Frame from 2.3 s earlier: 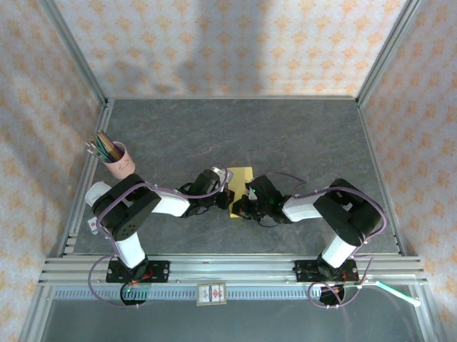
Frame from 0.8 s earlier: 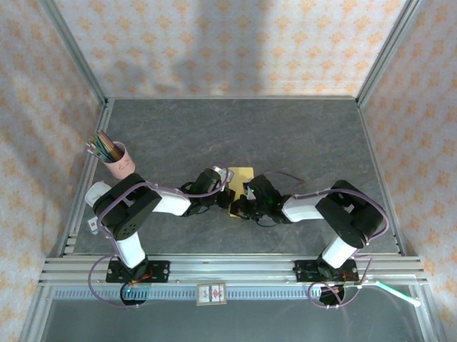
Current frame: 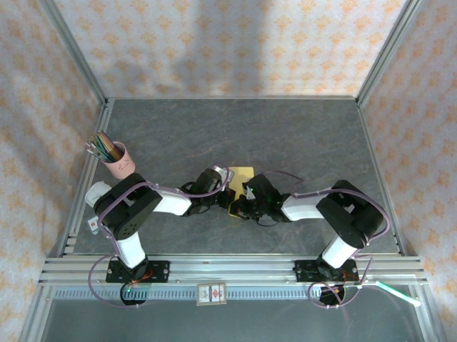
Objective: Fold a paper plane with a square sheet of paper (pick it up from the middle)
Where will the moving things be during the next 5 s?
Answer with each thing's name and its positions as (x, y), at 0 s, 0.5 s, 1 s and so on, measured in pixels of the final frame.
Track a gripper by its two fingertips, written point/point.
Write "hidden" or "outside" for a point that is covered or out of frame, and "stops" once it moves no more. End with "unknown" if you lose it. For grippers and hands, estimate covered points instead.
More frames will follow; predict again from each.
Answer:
robot's right gripper: (229, 212)/(229, 212) (230, 214)/(230, 214) (238, 199)/(238, 199) (237, 196)/(237, 196) (240, 198)/(240, 198) (238, 198)/(238, 198) (239, 204)/(239, 204) (238, 202)/(238, 202) (240, 198)/(240, 198) (242, 194)/(242, 194) (245, 190)/(245, 190)

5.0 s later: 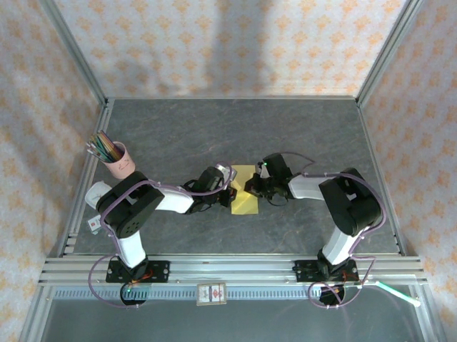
robot's left gripper: (235, 193)/(235, 193) (235, 193)/(235, 193) (235, 192)/(236, 192) (235, 192)/(236, 192) (236, 192)/(236, 192) (233, 188)/(239, 190) (242, 201)/(242, 201) (245, 200)/(245, 200) (243, 202)/(243, 202) (238, 207)/(239, 207) (230, 211)/(231, 212)
robot's right gripper: (245, 190)/(245, 190) (251, 187)/(251, 187) (257, 181)/(257, 181) (245, 187)/(245, 187) (247, 192)/(247, 192) stops

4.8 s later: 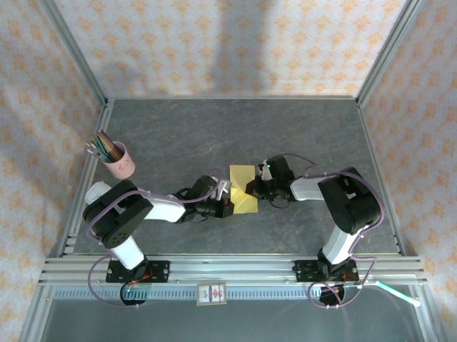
robot's left gripper: (234, 210)/(235, 210) (231, 211)/(231, 211) (238, 194)/(238, 194) stops
robot's right gripper: (246, 192)/(246, 192) (246, 192)/(246, 192) (246, 192)/(246, 192) (246, 191)/(246, 191) (249, 180)/(250, 180) (245, 193)/(245, 193) (246, 194)/(246, 194) (251, 187)/(251, 187) (258, 181)/(258, 181) (259, 190)/(262, 191) (256, 188)/(260, 190)

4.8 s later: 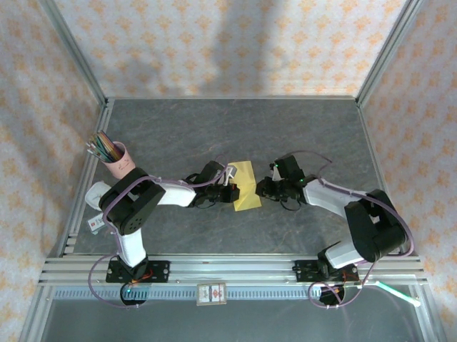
robot's left gripper: (239, 194)/(239, 194) (239, 194)/(239, 194) (239, 194)/(239, 194) (239, 194)/(239, 194) (239, 194)/(239, 194) (239, 194)/(239, 194) (239, 194)/(239, 194) (238, 189)/(242, 189) (224, 164)/(230, 163) (206, 172)/(212, 171) (220, 179)/(224, 178)
robot's right gripper: (257, 192)/(261, 193) (257, 196)/(262, 198) (257, 200)/(264, 202) (256, 200)/(263, 202) (256, 201)/(262, 204) (255, 200)/(260, 202) (256, 200)/(257, 201) (258, 201)/(258, 201) (263, 169)/(263, 169) (244, 205)/(244, 205) (241, 211)/(241, 211)

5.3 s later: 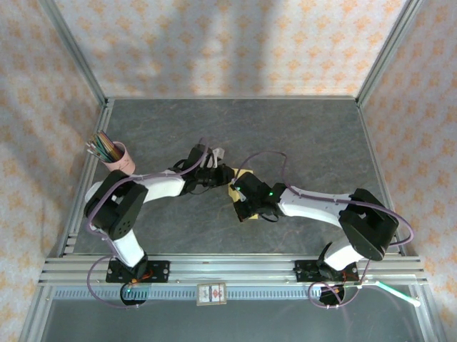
robot's right gripper: (239, 209)/(239, 209) (237, 209)/(238, 209) (236, 210)/(239, 209) (235, 208)/(239, 206) (237, 204)/(238, 203) (242, 202)/(242, 201) (243, 195)/(244, 195) stops

